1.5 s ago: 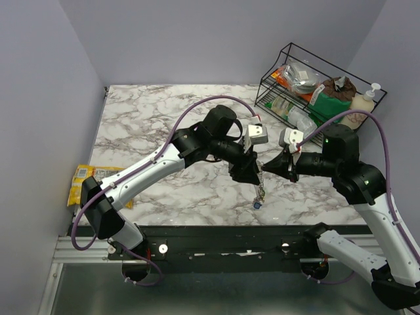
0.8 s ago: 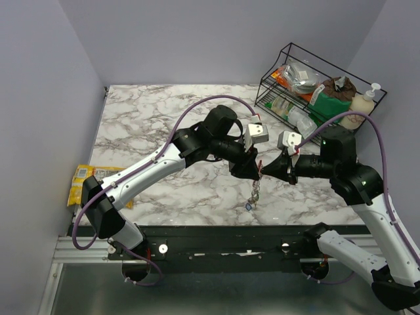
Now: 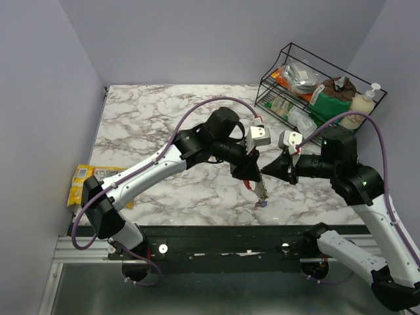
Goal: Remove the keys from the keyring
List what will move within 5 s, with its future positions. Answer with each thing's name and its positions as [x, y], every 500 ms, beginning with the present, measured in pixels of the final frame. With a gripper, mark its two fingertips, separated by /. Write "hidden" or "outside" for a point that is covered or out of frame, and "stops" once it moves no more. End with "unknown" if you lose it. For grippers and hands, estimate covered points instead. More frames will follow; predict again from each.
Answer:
red-handled metal keyring with tagged keys: [257, 185] [255, 183] [258, 182] [255, 180] [251, 176] [241, 169] [229, 162] [218, 155] [209, 145] [216, 160] [221, 158]
robot's left gripper: [261, 176]/[261, 180] [261, 177]/[262, 177] [262, 176]/[262, 176] [260, 173]/[260, 173] [257, 172]/[257, 172] [238, 152]/[238, 152] [216, 137]/[216, 137] [205, 133]/[205, 133] [209, 137]/[209, 137] [216, 142]/[216, 142] [219, 144]/[219, 144]
robot's right gripper: [262, 170]/[262, 170] [262, 169]/[262, 169] [264, 167]/[264, 167] [266, 165]/[266, 165] [264, 170]/[264, 170] [261, 164]/[261, 164] [256, 158]/[256, 158] [255, 155]/[256, 153] [251, 146]/[259, 134] [246, 157]/[249, 143] [244, 165]/[246, 153]

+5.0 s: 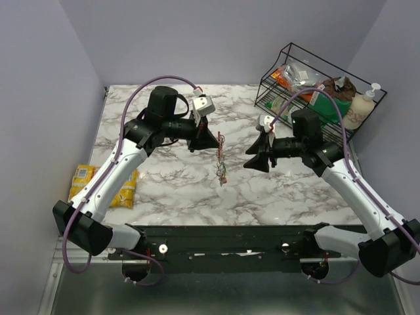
red-handled metal keyring with tagged keys: [221, 157] [223, 153] [224, 149] [223, 152] [224, 155] stops
robot's right gripper: [243, 166]/[245, 154] [237, 172]/[238, 160] [234, 174]/[234, 164] [232, 173]/[233, 164] [231, 169]/[233, 161] [231, 167]/[233, 159] [228, 173]/[230, 165] [230, 171]/[232, 162] [232, 172]/[234, 162] [229, 172]/[231, 163] [228, 166]/[229, 162]

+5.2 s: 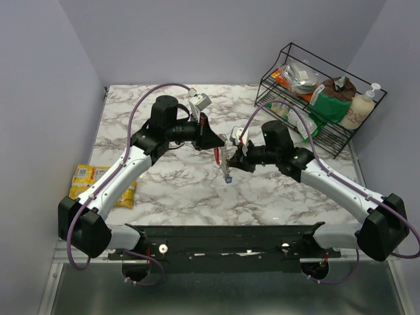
red-handled metal keyring with tagged keys: [223, 157] [224, 157] [226, 158] [227, 158] [227, 160] [227, 161] [230, 161] [233, 163] [234, 162] [243, 159] [252, 157]
robot's left gripper: [225, 143]/[225, 143] [224, 143]/[224, 143] [223, 143]/[223, 143] [223, 144]/[223, 144] [223, 146]/[223, 146] [224, 146]/[224, 146] [224, 146]/[224, 146] [222, 143]/[227, 150] [222, 144]/[228, 151] [234, 145]/[241, 158] [239, 148]/[247, 160]
robot's right gripper: [228, 164]/[228, 163] [230, 160]/[230, 160] [236, 161]/[236, 161] [238, 166]/[238, 165] [232, 165]/[232, 163] [230, 162]/[230, 162] [237, 158]/[237, 158] [243, 156]/[243, 156] [247, 154]/[247, 154] [250, 147]/[250, 147] [252, 146]/[252, 146]

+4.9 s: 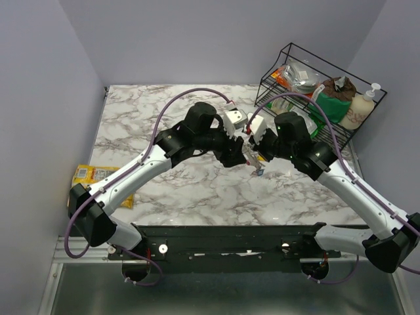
red-handled metal keyring with tagged keys: [251, 157] [252, 156] [253, 160] [252, 163] [250, 158] [252, 162] [252, 162] [254, 164] stops
robot's left gripper: [239, 149]/[246, 161] [243, 148]/[250, 158] [245, 145]/[252, 158] [236, 140]/[243, 153] [241, 145]/[248, 158] [246, 147]/[252, 158] [247, 146]/[253, 156] [250, 146]/[256, 156] [251, 155]/[257, 169] [249, 150]/[255, 162] [250, 151]/[254, 158]

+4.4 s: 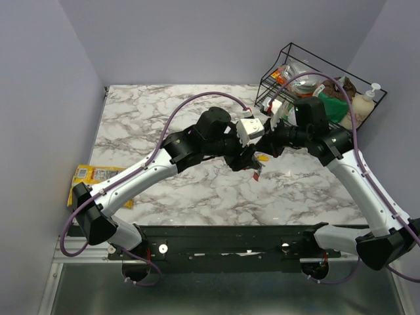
red-handled metal keyring with tagged keys: [253, 164] [255, 163] [257, 162] [258, 163] [255, 165] [249, 167] [248, 169] [248, 182] [248, 193] stops
robot's left gripper: [249, 151]/[255, 164] [250, 150]/[254, 158] [250, 149]/[253, 153] [250, 149]/[250, 149] [249, 151]/[249, 151] [245, 156]/[245, 156] [244, 157]/[244, 157] [247, 155]/[247, 155] [246, 155]/[246, 156] [232, 157]/[237, 169] [215, 145]/[221, 155]
robot's right gripper: [254, 147]/[254, 147] [254, 149]/[254, 149] [254, 149]/[254, 149] [255, 149]/[255, 149] [255, 150]/[255, 150] [249, 155]/[249, 155] [246, 159]/[246, 158] [242, 167]/[243, 160] [250, 167]/[252, 159] [261, 190]/[264, 182] [256, 205]/[258, 197]

